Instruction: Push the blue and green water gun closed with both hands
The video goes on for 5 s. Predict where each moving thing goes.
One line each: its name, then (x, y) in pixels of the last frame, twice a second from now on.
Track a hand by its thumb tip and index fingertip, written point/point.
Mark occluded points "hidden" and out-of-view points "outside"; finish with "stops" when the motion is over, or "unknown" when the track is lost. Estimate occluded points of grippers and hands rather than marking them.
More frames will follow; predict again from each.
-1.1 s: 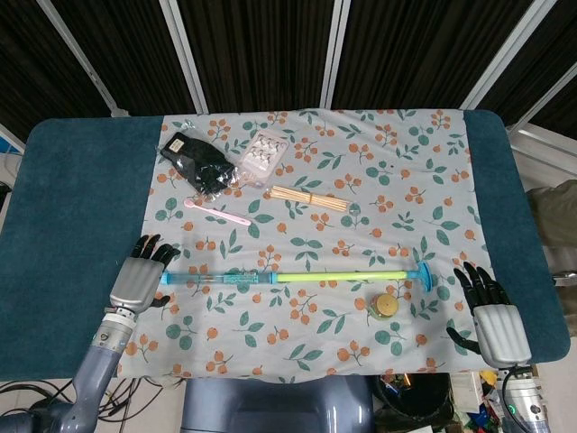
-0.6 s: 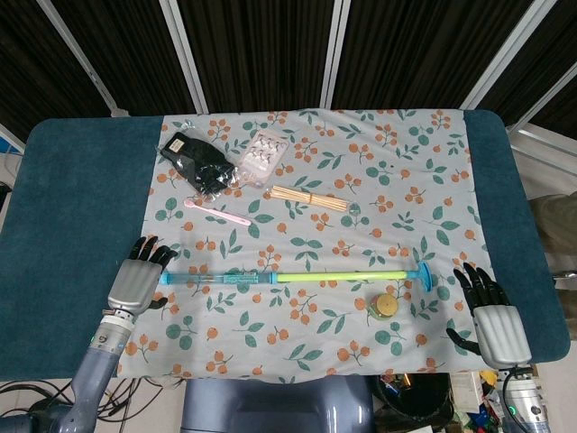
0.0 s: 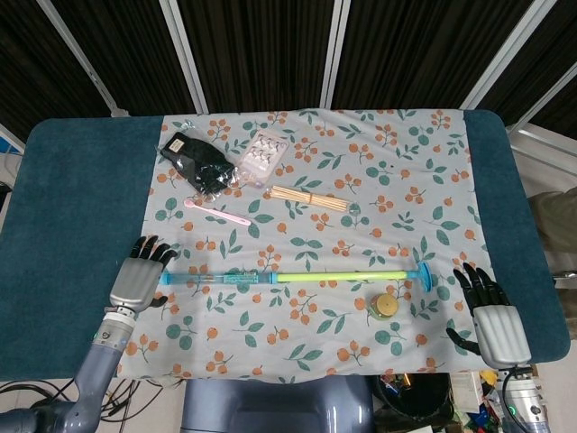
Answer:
blue and green water gun: (291, 278) (291, 278) (291, 278) (290, 278) (288, 273) (273, 266) (266, 263) (266, 262) (264, 261) stops
left robot hand: (167, 297)/(177, 253) (171, 293)/(179, 259) (174, 287)/(179, 267) (173, 280)/(177, 266) (167, 272)/(172, 259) (152, 268)/(156, 254) (145, 265)/(149, 252) (144, 264)/(148, 250) (142, 262)/(146, 249) stops
right robot hand: (447, 328)/(453, 269) (447, 328)/(454, 269) (447, 327)/(455, 269) (441, 325)/(448, 269) (411, 320)/(409, 269) (362, 304)/(354, 261) (349, 284)/(344, 249) (361, 269)/(359, 241) (370, 267)/(370, 241) (376, 267)/(375, 244) (378, 266)/(377, 246)

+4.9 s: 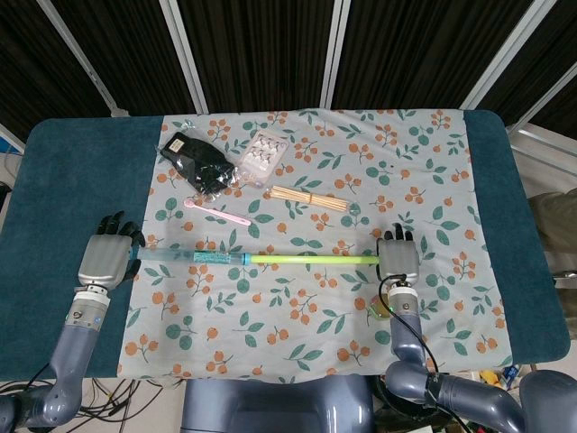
left robot hand: (139, 260)/(143, 247) (138, 260)/(142, 246) (136, 259)/(141, 245) (143, 259)/(146, 245) (152, 261)/(156, 247) (164, 264)/(168, 250) (175, 267)/(179, 254) (183, 269)/(188, 257) (186, 272)/(191, 253) (177, 284)/(182, 234) (151, 289)/(151, 226)
right robot hand: (379, 266)/(378, 245) (377, 265)/(376, 246) (372, 262)/(372, 244) (365, 264)/(363, 245) (355, 265)/(352, 246) (342, 267)/(338, 249) (330, 269)/(327, 250) (325, 272)/(321, 253) (327, 274)/(322, 249) (349, 281)/(338, 231) (388, 288)/(379, 232)

